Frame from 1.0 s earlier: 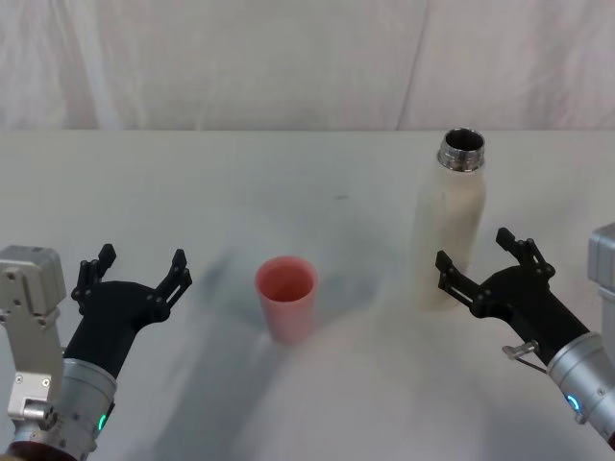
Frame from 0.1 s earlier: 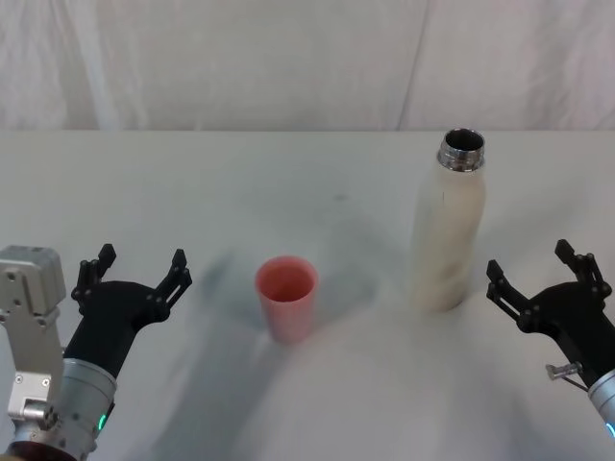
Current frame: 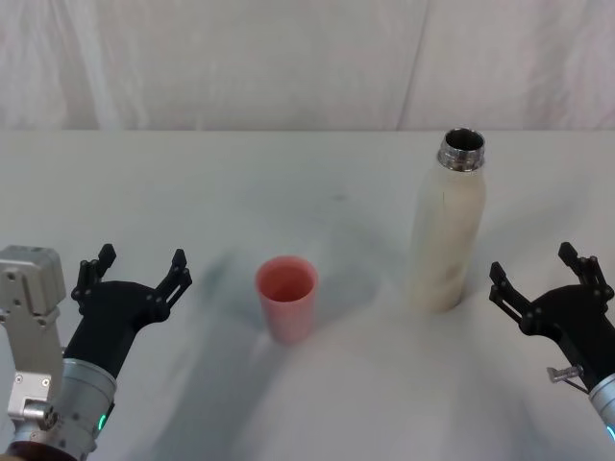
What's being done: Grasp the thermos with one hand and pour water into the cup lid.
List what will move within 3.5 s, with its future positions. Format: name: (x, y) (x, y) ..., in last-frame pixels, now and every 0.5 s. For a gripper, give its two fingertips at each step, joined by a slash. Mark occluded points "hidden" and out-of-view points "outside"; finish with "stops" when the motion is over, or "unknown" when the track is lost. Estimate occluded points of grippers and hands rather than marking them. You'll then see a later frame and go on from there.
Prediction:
robot's right gripper: (493, 262)/(558, 244) (500, 271)/(565, 256) (498, 278)/(562, 265) stops

